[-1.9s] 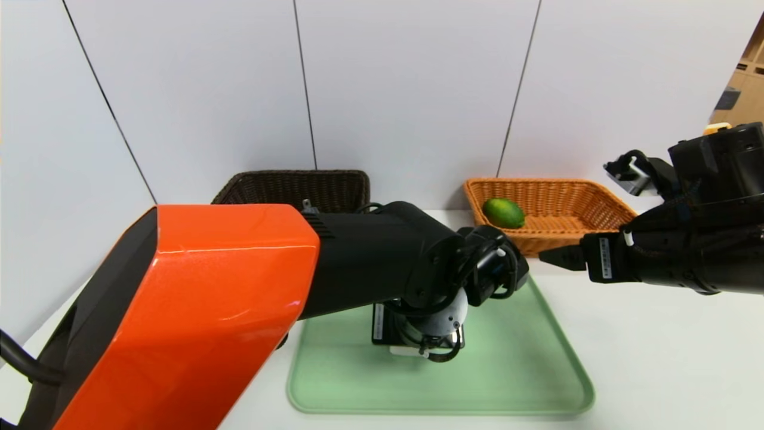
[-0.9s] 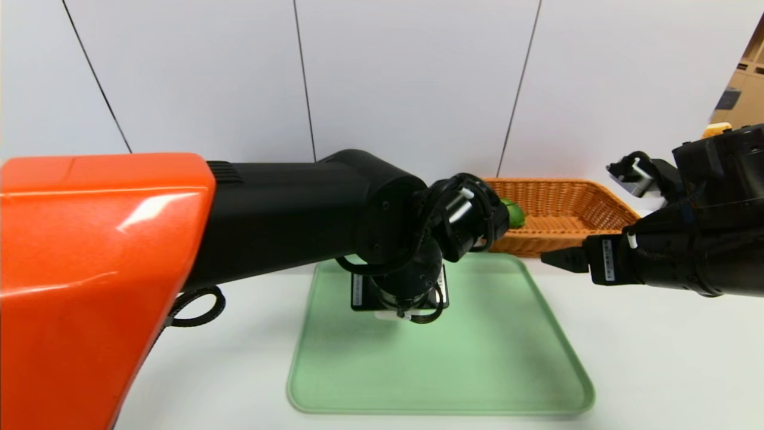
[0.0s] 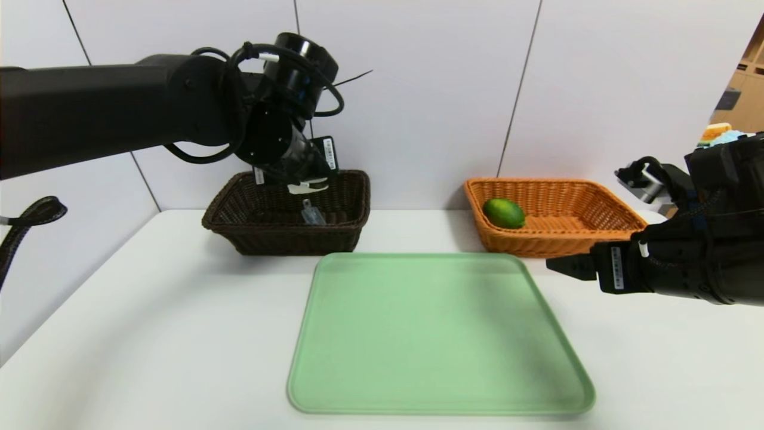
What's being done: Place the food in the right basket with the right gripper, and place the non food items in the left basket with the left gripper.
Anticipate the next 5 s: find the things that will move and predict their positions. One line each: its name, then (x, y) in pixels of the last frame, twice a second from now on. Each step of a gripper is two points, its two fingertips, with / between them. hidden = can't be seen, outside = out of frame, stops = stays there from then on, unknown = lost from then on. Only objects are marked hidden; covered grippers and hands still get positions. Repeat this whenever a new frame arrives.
white soap bar: (307, 184) (301, 196) (295, 209) (292, 216) stops
robot's left gripper: (292, 175)/(324, 169) (283, 185)/(311, 179) (283, 203)/(308, 198) (282, 213)/(308, 207) (275, 206)/(313, 197) (251, 176)/(299, 165) (188, 175)/(255, 161) (95, 231)/(188, 218) (15, 298)/(119, 278) outside/(63, 312) outside/(32, 353)
robot's right gripper: (556, 258)/(620, 253) (552, 264)/(615, 259) (550, 273)/(612, 267) (550, 274)/(612, 268) (551, 273)/(613, 267) (556, 262)/(619, 257) (588, 231)/(656, 227) (638, 216)/(713, 205) (684, 261)/(763, 242) (733, 302)/outside outside

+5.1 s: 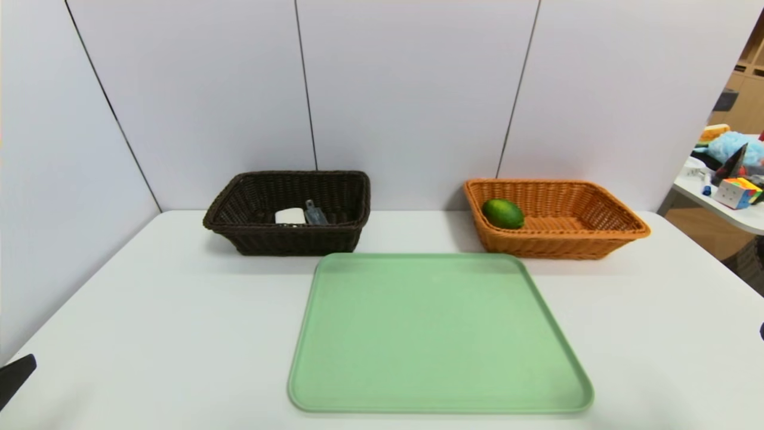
robot's left gripper: outside/(27, 362) outside/(25, 374) outside/(19, 407) outside outside outside outside outside outside outside outside

